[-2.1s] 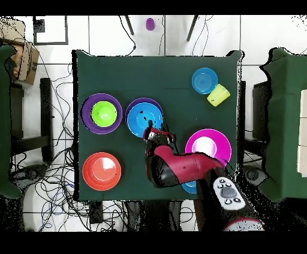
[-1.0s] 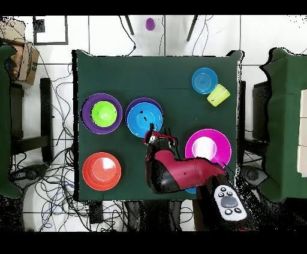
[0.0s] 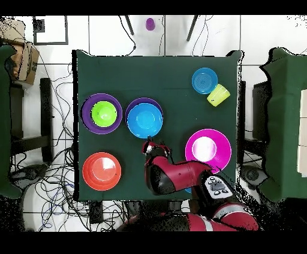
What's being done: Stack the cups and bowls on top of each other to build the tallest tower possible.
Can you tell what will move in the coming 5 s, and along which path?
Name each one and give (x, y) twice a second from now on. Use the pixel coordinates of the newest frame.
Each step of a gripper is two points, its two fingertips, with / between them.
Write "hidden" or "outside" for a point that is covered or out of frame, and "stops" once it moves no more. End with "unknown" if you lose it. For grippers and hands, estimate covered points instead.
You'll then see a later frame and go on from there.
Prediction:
gripper: (151, 137)/(159, 139) (154, 135)/(163, 138) (155, 134)/(163, 137) (154, 131)/(163, 133) (151, 126)/(159, 129) (143, 126)/(152, 129) (142, 126)/(151, 129) (143, 124)/(152, 127) (154, 117)/(163, 120) (156, 116)/(165, 120) (147, 120)/(155, 125)

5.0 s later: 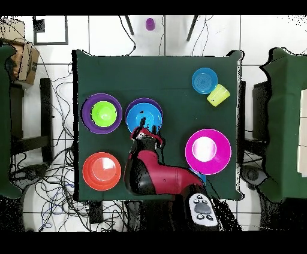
gripper: (147, 120)/(155, 125) (147, 136)/(153, 142) (145, 147)/(149, 154) (141, 139)/(143, 147) (137, 125)/(139, 133) (145, 116)/(147, 124) (147, 117)/(149, 125) (144, 118)/(146, 126) (143, 116)/(144, 124) (141, 118)/(143, 125) (140, 112)/(142, 120)

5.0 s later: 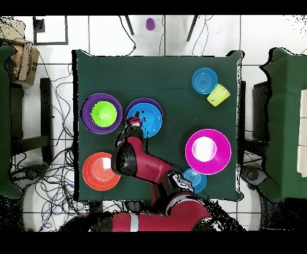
gripper: (140, 112)/(142, 120) (140, 103)/(143, 111) (143, 109)/(145, 117) (142, 116)/(144, 125) (139, 126)/(141, 134) (137, 138)/(139, 146) (137, 140)/(139, 149) (138, 140)/(139, 149) (137, 139)/(139, 148) (137, 137)/(139, 145) (139, 135)/(141, 144)

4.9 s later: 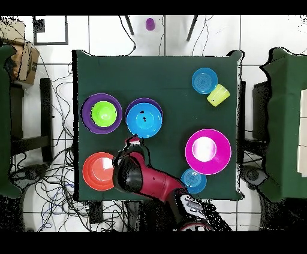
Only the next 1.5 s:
gripper: (139, 136)/(140, 144) (143, 128)/(145, 136) (147, 120)/(148, 128) (147, 119)/(149, 127)

